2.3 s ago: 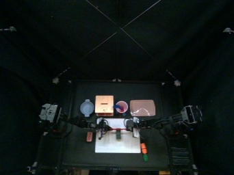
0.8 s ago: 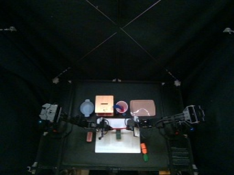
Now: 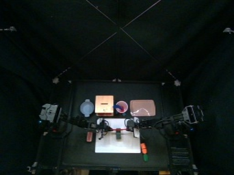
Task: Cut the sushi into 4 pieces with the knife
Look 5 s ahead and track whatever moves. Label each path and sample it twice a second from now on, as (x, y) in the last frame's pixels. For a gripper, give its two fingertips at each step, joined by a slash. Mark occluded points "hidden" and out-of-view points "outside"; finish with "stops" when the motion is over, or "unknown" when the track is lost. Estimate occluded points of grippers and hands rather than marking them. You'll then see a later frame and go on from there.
red knife: (118, 130) (118, 130) (119, 130) (119, 128) (119, 128) (119, 131) (119, 133) (119, 134) (119, 134) (119, 132) (118, 130)
toy sushi piece: (118, 130) (118, 128) (118, 128) (118, 126) stops
toy sushi piece: (118, 133) (118, 133) (118, 133) (118, 133) (118, 133) (118, 133) (118, 133) (118, 132) (117, 132) (117, 130) (117, 128)
left gripper: (113, 129)/(113, 130) (113, 129)/(113, 130) (113, 129)/(113, 131) (113, 127)/(113, 129) (113, 127)/(113, 129) (113, 130)/(113, 131) (113, 132)/(113, 134) (114, 133)/(114, 135) (114, 134)/(114, 135) (114, 131)/(114, 132) (112, 129)/(112, 131)
right gripper: (125, 129)/(125, 130) (125, 129)/(125, 130) (125, 129)/(125, 130) (125, 127)/(125, 128) (126, 127)/(126, 128) (126, 129)/(126, 131) (126, 132)/(126, 133) (126, 133)/(126, 134) (125, 134)/(125, 135) (125, 130)/(125, 132) (125, 129)/(125, 131)

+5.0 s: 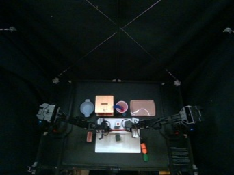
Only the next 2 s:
red knife: (118, 130) (118, 134) (119, 136) (119, 137) (119, 138)
left gripper: (112, 129)/(112, 131) (112, 134)/(112, 135) (113, 135)/(113, 137) (113, 136)/(113, 138) (114, 137)/(114, 139)
right gripper: (125, 129)/(125, 131) (125, 133)/(125, 135) (125, 135)/(125, 136) (125, 136)/(125, 137) (126, 137)/(126, 138)

